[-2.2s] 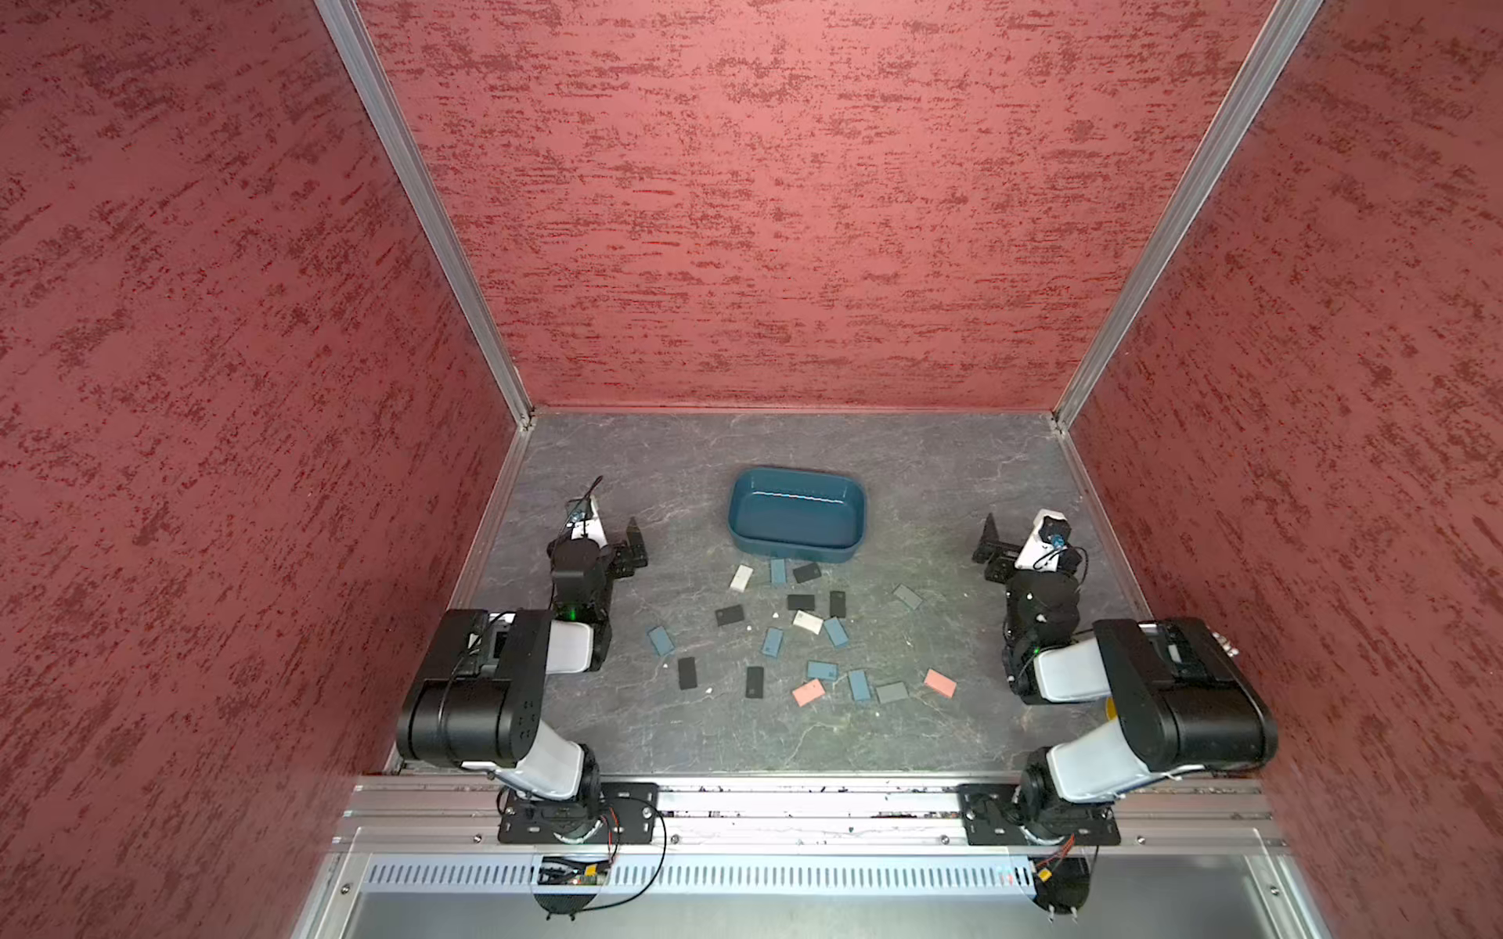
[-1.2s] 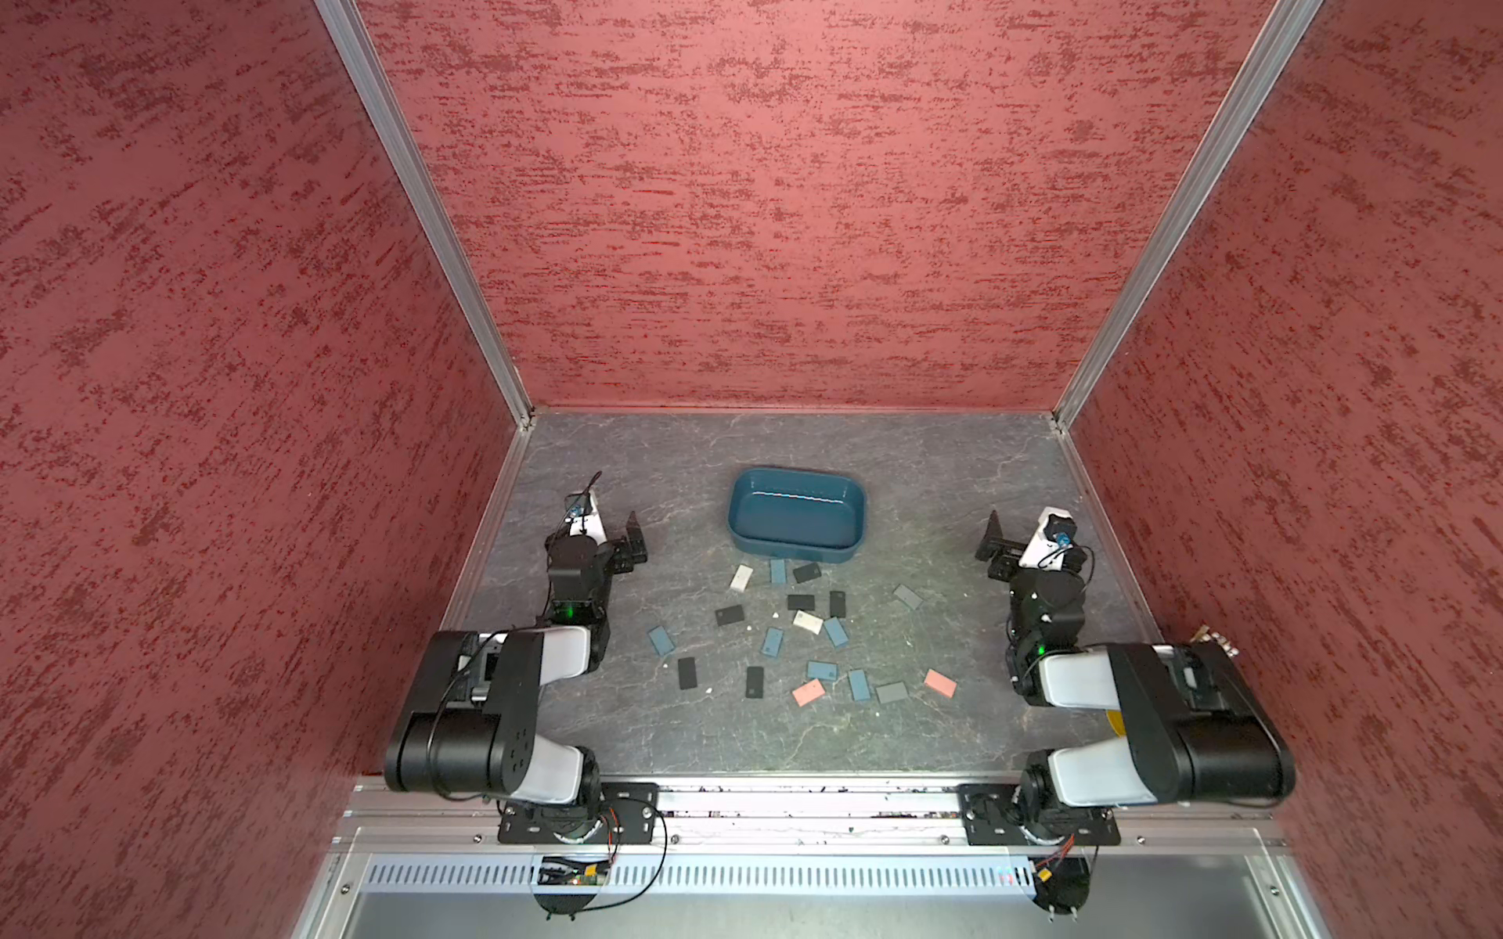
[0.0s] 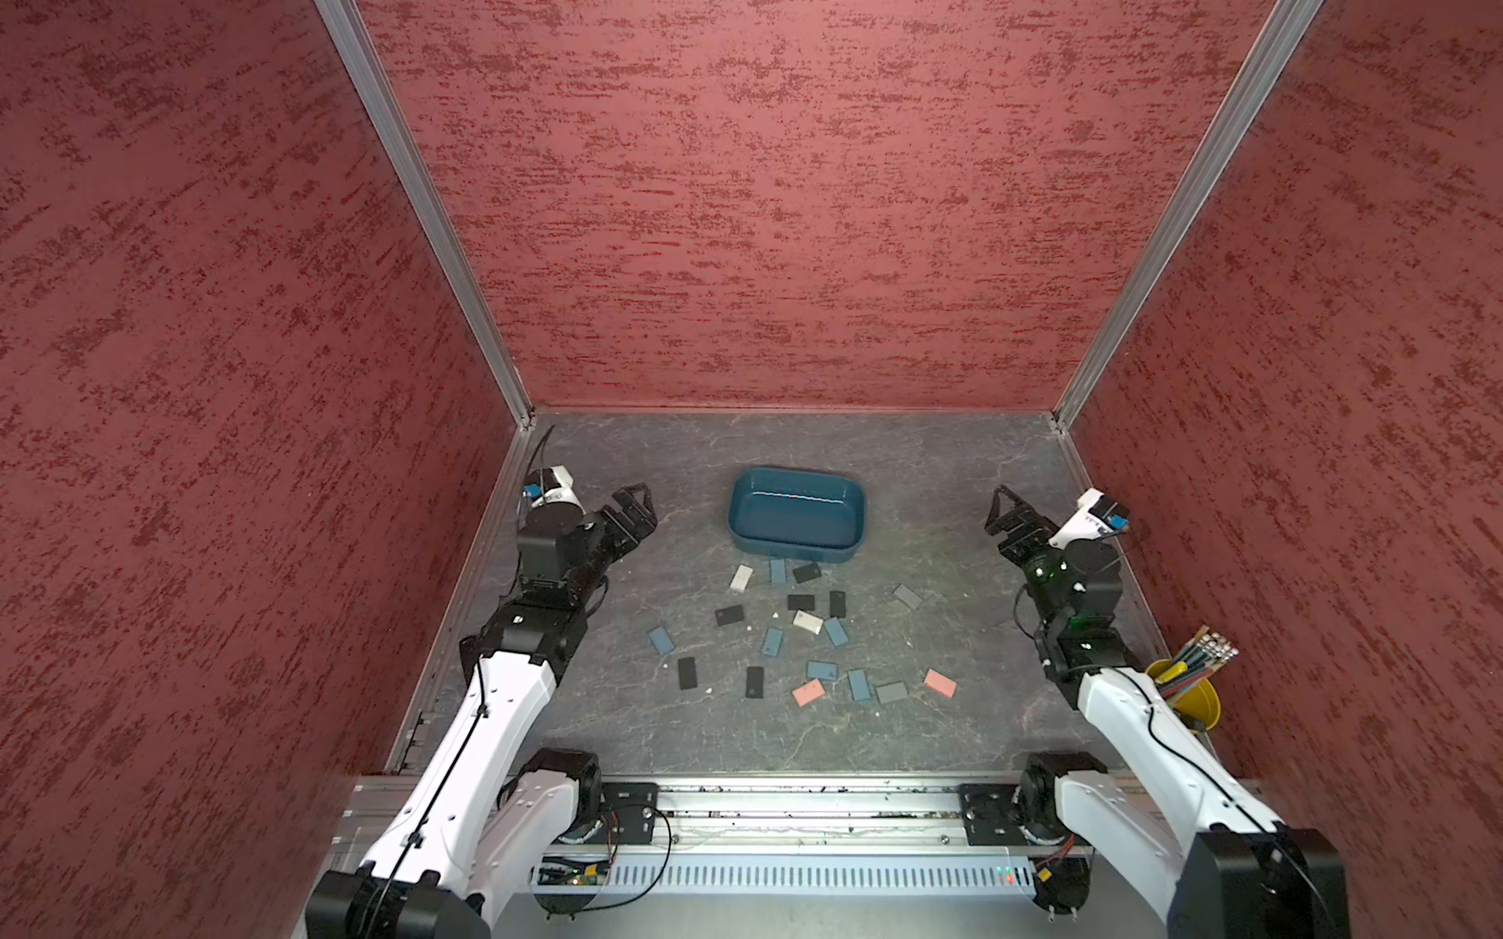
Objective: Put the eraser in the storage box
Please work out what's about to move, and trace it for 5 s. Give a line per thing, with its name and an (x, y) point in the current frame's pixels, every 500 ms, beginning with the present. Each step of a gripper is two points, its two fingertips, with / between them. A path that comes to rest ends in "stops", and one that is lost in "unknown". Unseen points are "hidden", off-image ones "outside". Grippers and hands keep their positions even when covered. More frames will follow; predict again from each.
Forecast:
robot's left gripper: (602, 517)/(649, 489) (619, 564)/(672, 538) (623, 596)/(678, 571) (629, 622)/(687, 598) (628, 631)/(686, 606) (628, 633)/(686, 609) (630, 634)/(688, 610) (631, 633)/(689, 609) (633, 633)/(691, 611) (634, 635)/(693, 613) (633, 644)/(692, 624)
robot's right gripper: (997, 490)/(1037, 518) (975, 551)/(1022, 581) (923, 592)/(973, 611) (888, 584)/(936, 589) (894, 597)/(932, 596) (898, 602)/(933, 600) (894, 594)/(927, 591) (885, 592)/(909, 590) (882, 597)/(895, 595) stops

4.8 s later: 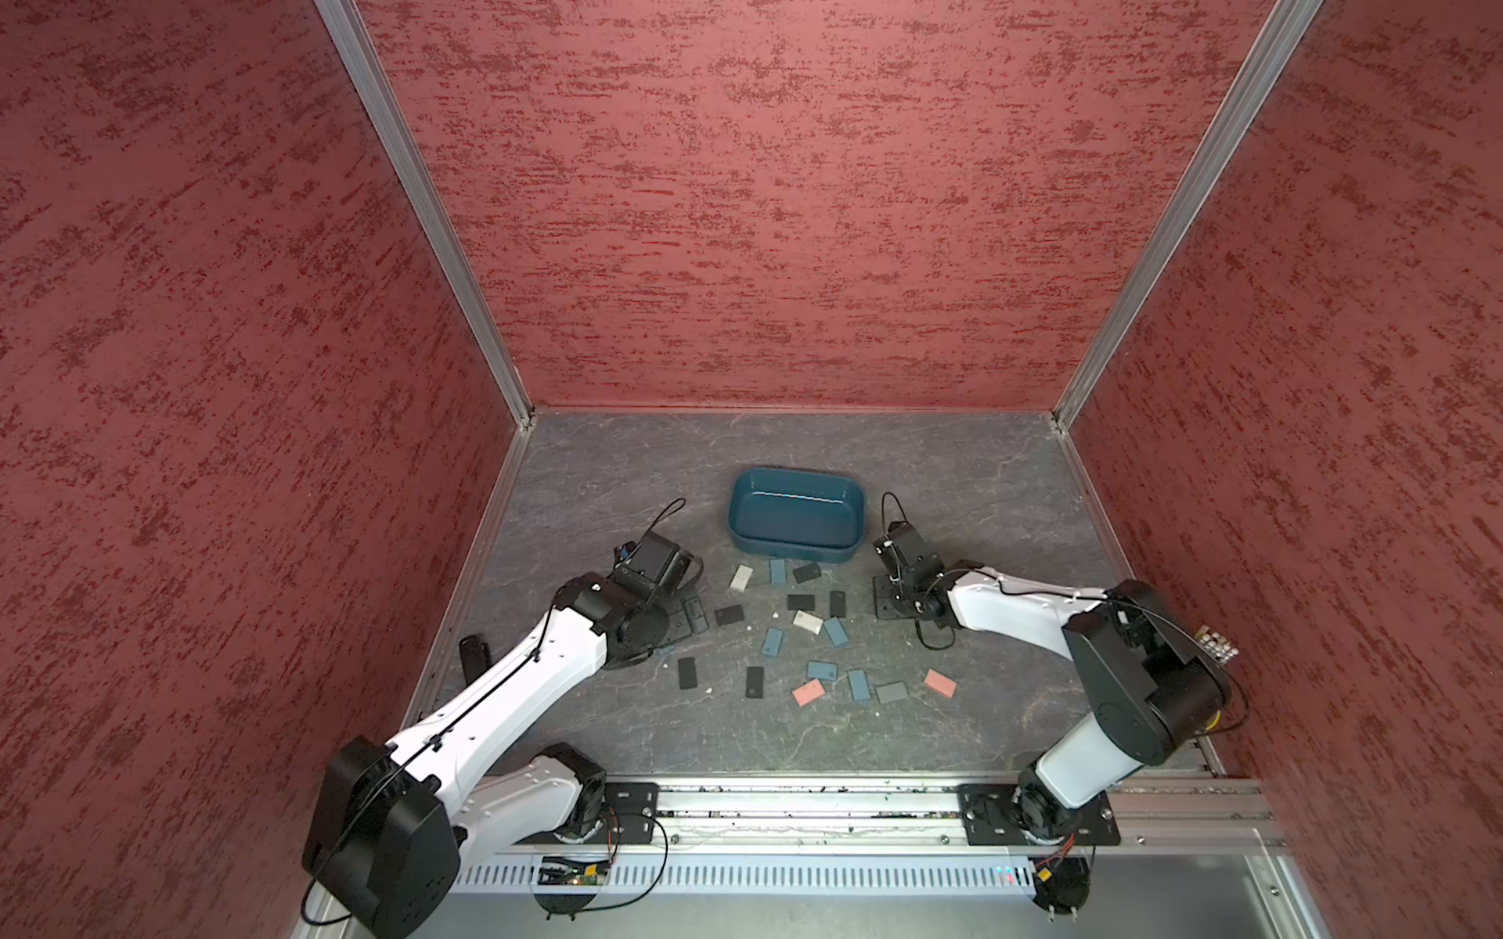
grey eraser: (906, 596) hidden hidden hidden hidden hidden (805, 538) stops
robot's left gripper: (635, 639)/(694, 619) (631, 647)/(691, 628) (626, 658)/(686, 638) (628, 661)/(687, 640) (632, 657)/(690, 636) (634, 659)/(691, 638) (633, 657)/(686, 637) (640, 651)/(684, 633) (649, 649)/(677, 637) stops
robot's right gripper: (884, 596)/(893, 595) (888, 599)/(897, 598) (858, 542)/(867, 541) (808, 521)/(817, 519) (797, 517)/(806, 515) (792, 522)/(814, 517) (788, 512)/(834, 502) (811, 501)/(864, 492) (814, 510)/(866, 501) (814, 514)/(866, 506) (823, 533)/(875, 528)

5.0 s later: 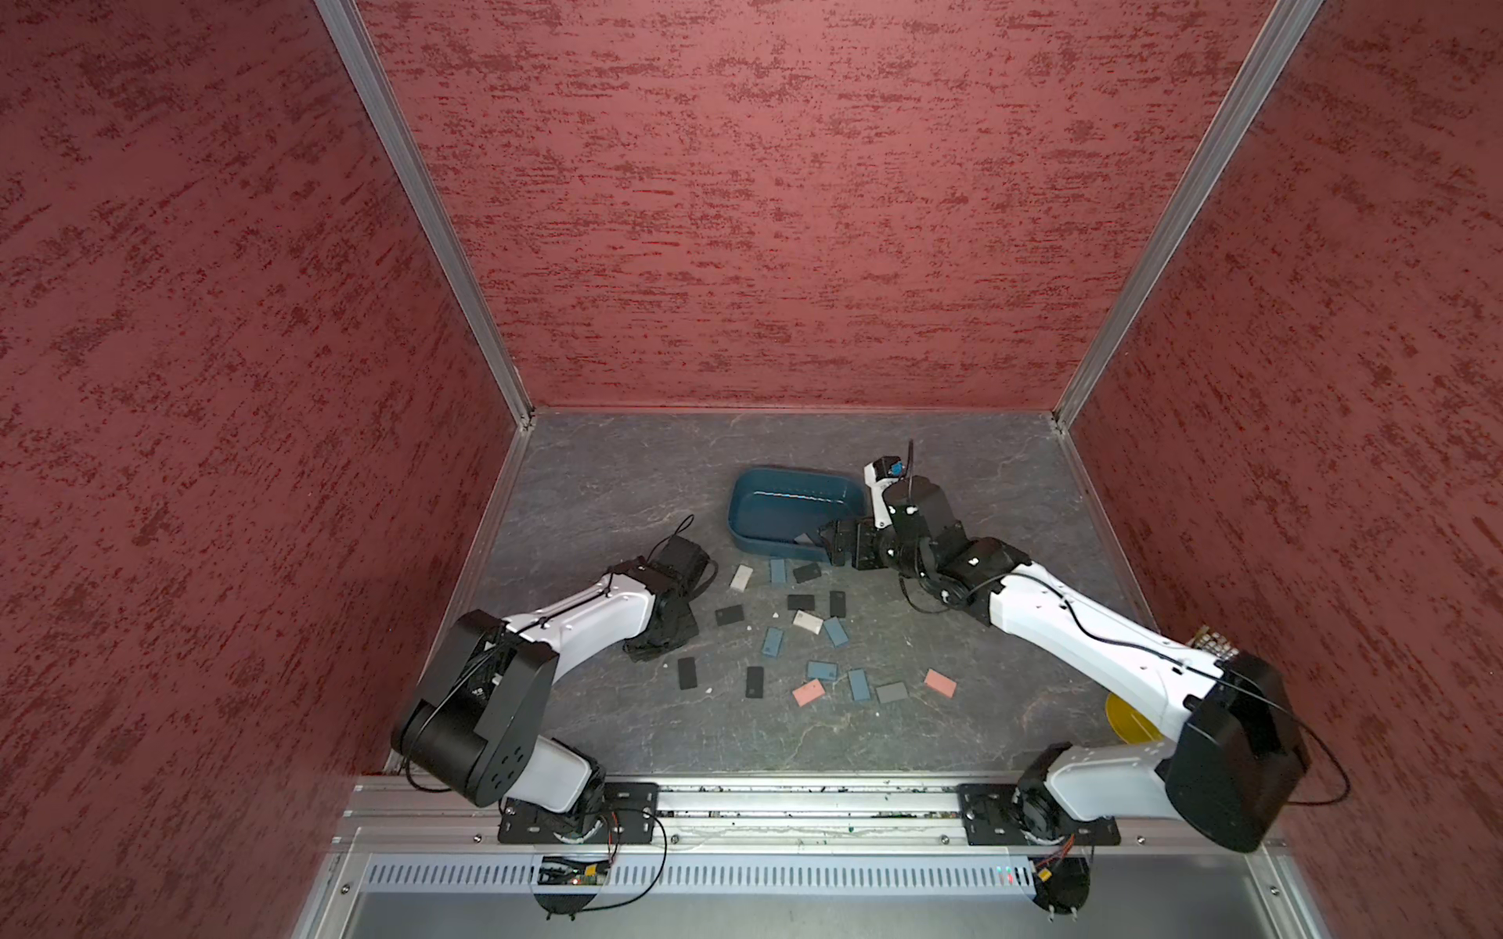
robot's left gripper: (657, 643)/(669, 638) (660, 629)/(672, 625) (697, 560)/(710, 558) (738, 522)/(750, 522) (748, 514)/(762, 514) (744, 521)/(766, 522) (736, 522)/(787, 524) (739, 494)/(795, 495) (706, 543)/(765, 545) (696, 574)/(756, 573) (697, 588)/(756, 586)
robot's right gripper: (823, 533)/(875, 528) (861, 574)/(917, 577) (895, 608)/(952, 622) (911, 640)/(967, 662) (906, 652)/(961, 675) (908, 660)/(961, 685) (906, 667)/(957, 690) (906, 668)/(957, 691) (909, 672)/(956, 691) stops

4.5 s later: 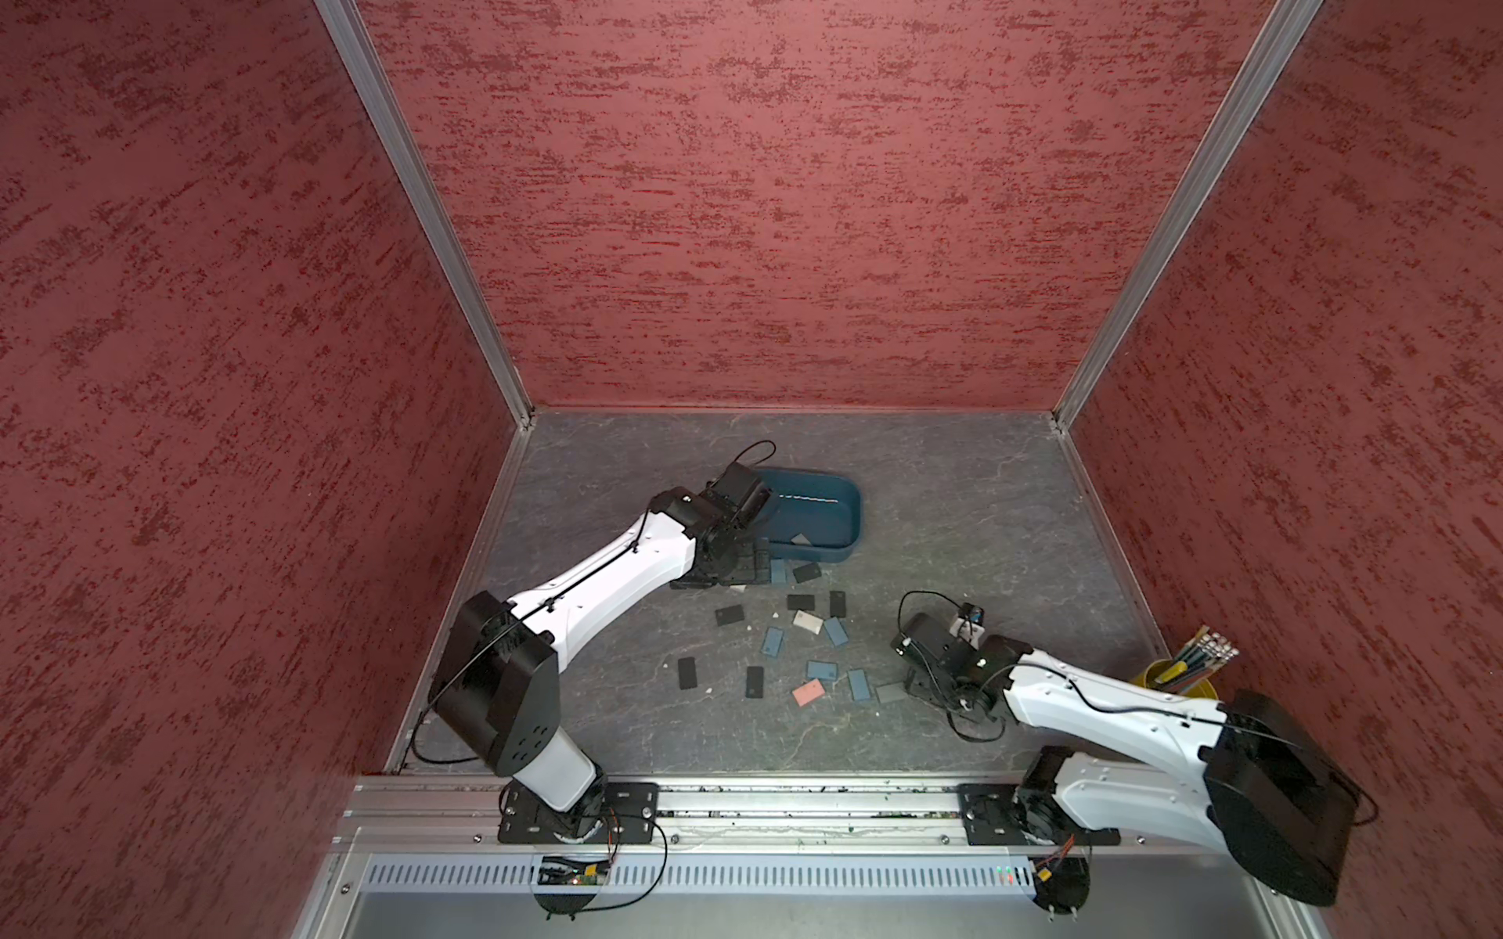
robot's left gripper: (696, 574)/(756, 573) (697, 588)/(756, 586) (693, 597)/(752, 595) (691, 603)/(750, 600) (690, 606)/(748, 604) (690, 607)/(748, 604) (694, 606)/(752, 603) (692, 611)/(750, 608) (690, 614)/(748, 611) (675, 635)/(735, 629) (665, 668)/(725, 662)
robot's right gripper: (915, 676)/(952, 690) (917, 674)/(948, 684) (913, 669)/(942, 677) (906, 654)/(935, 662) (903, 652)/(940, 662) (905, 662)/(940, 672) (906, 661)/(931, 668) (907, 656)/(930, 662) (902, 637)/(924, 643) (871, 588)/(893, 593) (808, 521)/(831, 523)

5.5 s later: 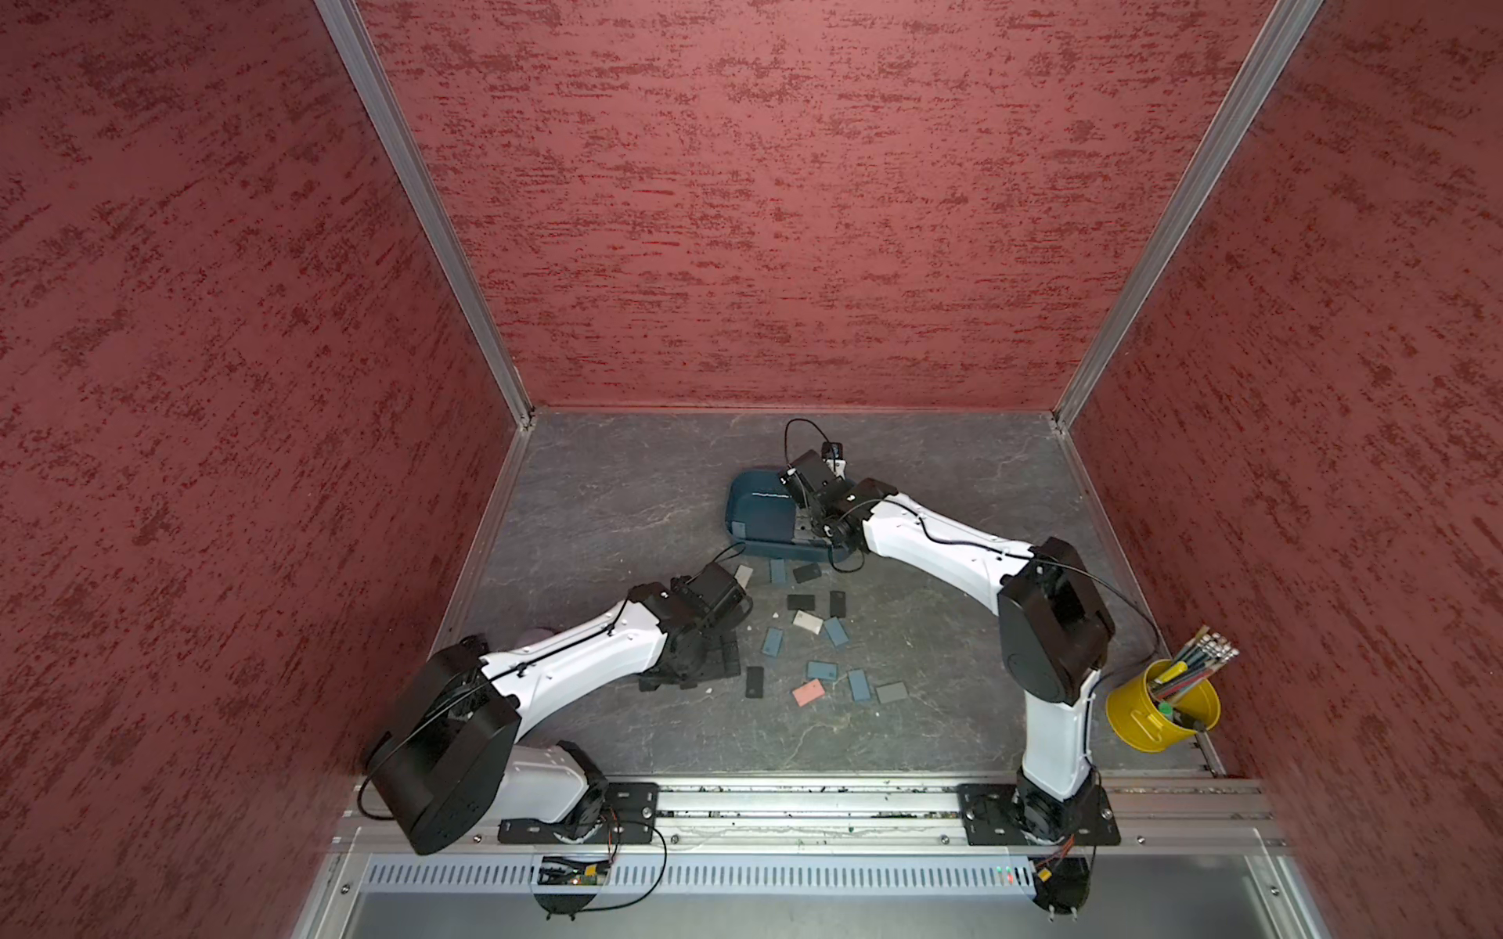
black eraser: (686, 671) (686, 671) (686, 671) (686, 671) (686, 671) hidden hidden hidden hidden hidden (773, 533)
robot's left gripper: (667, 673)/(726, 666) (664, 674)/(724, 666) (666, 675)/(707, 668) (676, 675)/(697, 671) (680, 675)/(694, 672) (682, 669)/(694, 667) (694, 641)/(706, 640) (736, 559)/(748, 558) (761, 532)/(772, 532) (761, 534)/(775, 534) (756, 537)/(785, 537)
robot's right gripper: (808, 512)/(836, 513) (795, 511)/(848, 510) (822, 512)/(879, 515) (829, 524)/(885, 528) (835, 533)/(891, 538) (851, 566)/(906, 571) (873, 614)/(929, 622) (869, 643)/(925, 649) (866, 663)/(920, 667) (868, 679)/(916, 680) (870, 687)/(912, 687)

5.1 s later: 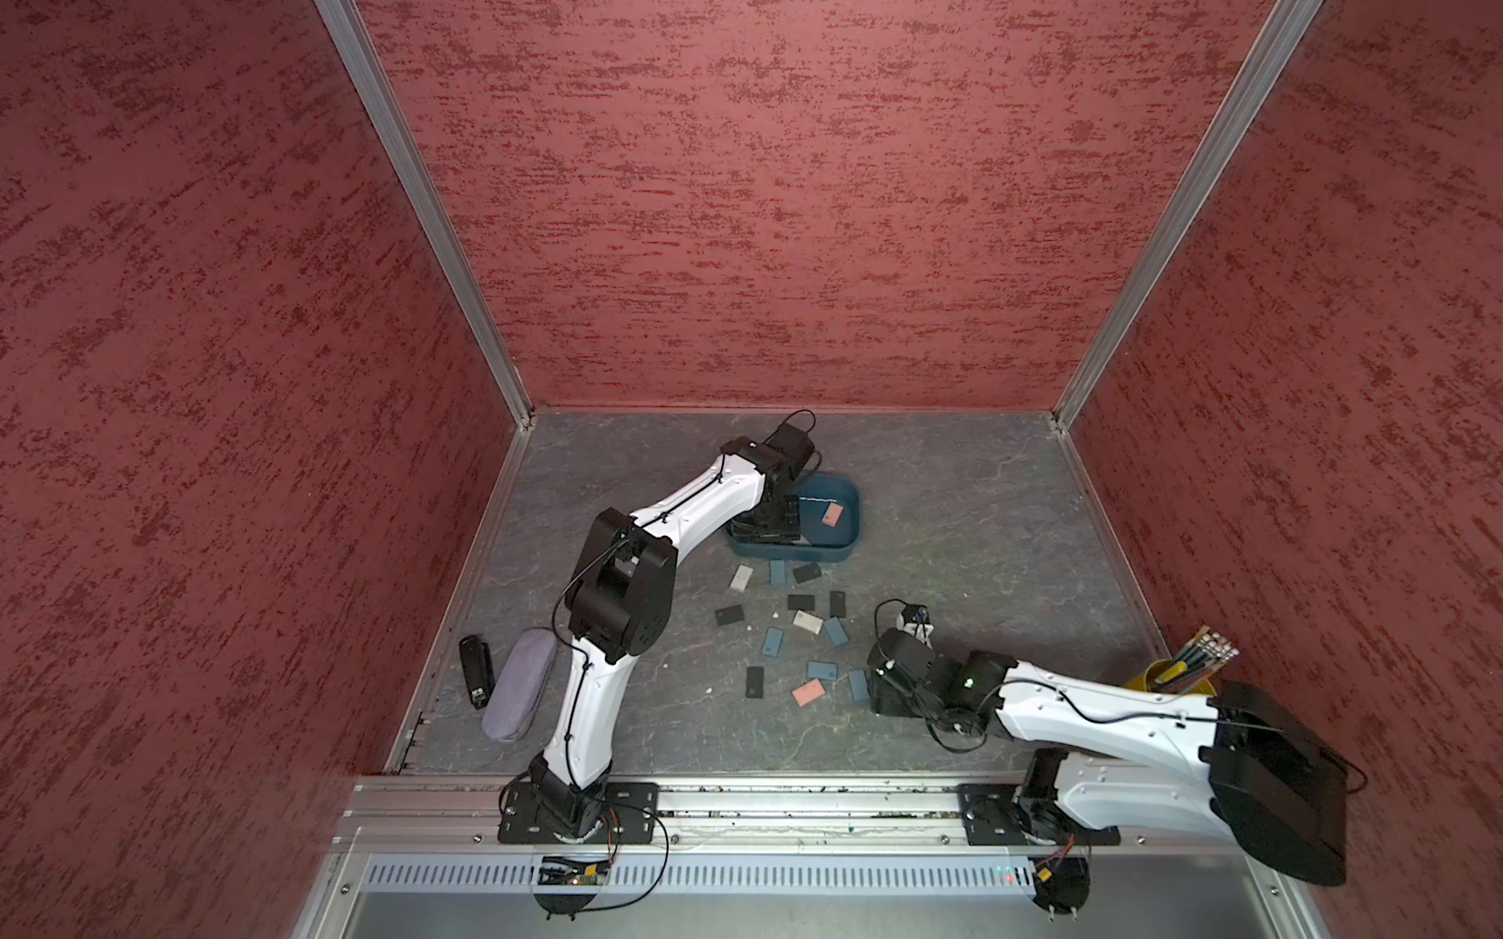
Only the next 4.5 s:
robot's left gripper: (754, 536)/(788, 536) (752, 513)/(806, 512) (735, 509)/(793, 508) (710, 543)/(769, 542) (695, 580)/(756, 579) (695, 604)/(755, 602) (692, 617)/(753, 616) (689, 640)/(750, 639) (691, 666)/(752, 665) (702, 680)/(763, 679)
robot's right gripper: (871, 687)/(912, 688) (873, 692)/(908, 691) (876, 695)/(906, 694) (877, 697)/(903, 695) (879, 697)/(901, 695) (875, 692)/(897, 690) (875, 685)/(898, 683) (852, 643)/(875, 640) (828, 581)/(852, 578) (813, 526)/(836, 524)

